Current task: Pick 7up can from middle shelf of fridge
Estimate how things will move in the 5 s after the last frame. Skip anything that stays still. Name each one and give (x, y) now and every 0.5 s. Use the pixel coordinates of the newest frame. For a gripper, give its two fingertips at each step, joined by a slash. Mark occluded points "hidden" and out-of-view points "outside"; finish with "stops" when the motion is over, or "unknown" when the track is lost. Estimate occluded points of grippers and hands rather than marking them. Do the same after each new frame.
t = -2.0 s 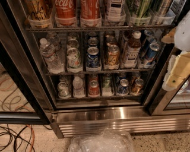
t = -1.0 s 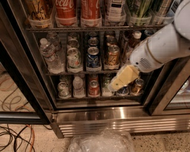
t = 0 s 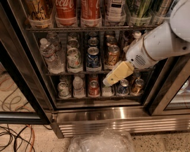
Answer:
robot gripper with yellow fingers: (104, 83)/(124, 49) (82, 88)/(104, 55) (63, 91)/(89, 59) (48, 93)/(79, 62) (44, 93)/(77, 61) (28, 109)/(67, 74) (19, 126)/(66, 92) (27, 120)/(75, 96) (34, 108)/(80, 92) (38, 103)/(84, 89) (40, 99)/(85, 86)

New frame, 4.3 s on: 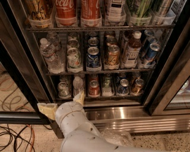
robot gripper with yellow fingers: (37, 104)/(83, 90) (39, 100)/(85, 87) (43, 90)/(87, 79) (47, 81)/(90, 71) (46, 80)/(88, 71) (46, 77)/(88, 70) (52, 73)/(87, 67) (58, 69)/(86, 63) (58, 64)/(84, 61) (61, 63)/(85, 60) (64, 61)/(86, 60)

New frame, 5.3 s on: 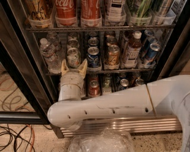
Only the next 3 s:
white and green 7up can: (74, 58) (74, 58) (74, 58) (74, 58) (75, 58) (74, 56) (72, 51)
robot gripper with yellow fingers: (64, 59)/(86, 59) (65, 58)/(86, 57) (65, 56)/(86, 54) (66, 55)/(85, 54) (66, 55)/(84, 54) (65, 54)/(83, 52) (63, 50)/(82, 48)

